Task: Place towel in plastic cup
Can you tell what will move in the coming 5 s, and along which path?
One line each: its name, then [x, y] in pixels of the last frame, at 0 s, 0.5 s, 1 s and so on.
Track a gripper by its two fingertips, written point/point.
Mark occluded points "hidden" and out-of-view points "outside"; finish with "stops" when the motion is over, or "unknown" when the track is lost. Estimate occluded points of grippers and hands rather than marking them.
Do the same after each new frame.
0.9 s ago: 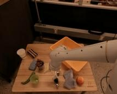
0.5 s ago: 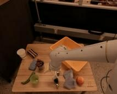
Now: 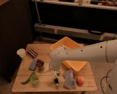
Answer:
gray towel: [70, 79] [70, 79] [70, 79] [70, 79] [70, 79] [69, 79] [68, 78] [66, 75] [58, 70] [44, 68] [36, 72]
robot's right gripper: [46, 72]/[59, 72] [46, 72]/[59, 72] [46, 72]/[60, 72] [53, 73]/[67, 74] [59, 74]/[73, 75] [61, 76]/[74, 77] [64, 76]/[69, 77] [65, 74]/[66, 74] [58, 69]/[59, 69] [45, 68]/[45, 68] [37, 71]/[37, 71]

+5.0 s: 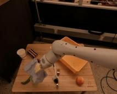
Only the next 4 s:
gray towel: [36, 72] [34, 74] [34, 76] [34, 77] [34, 78] [34, 78] [35, 79] [36, 80] [36, 79]
robot's right gripper: [37, 71]/[37, 71] [34, 74]/[35, 74] [34, 77]/[35, 77] [34, 78]/[35, 77] [32, 79]/[36, 77] [28, 80]/[40, 76] [28, 80]/[41, 76] [29, 80]/[42, 75] [32, 78]/[45, 74]

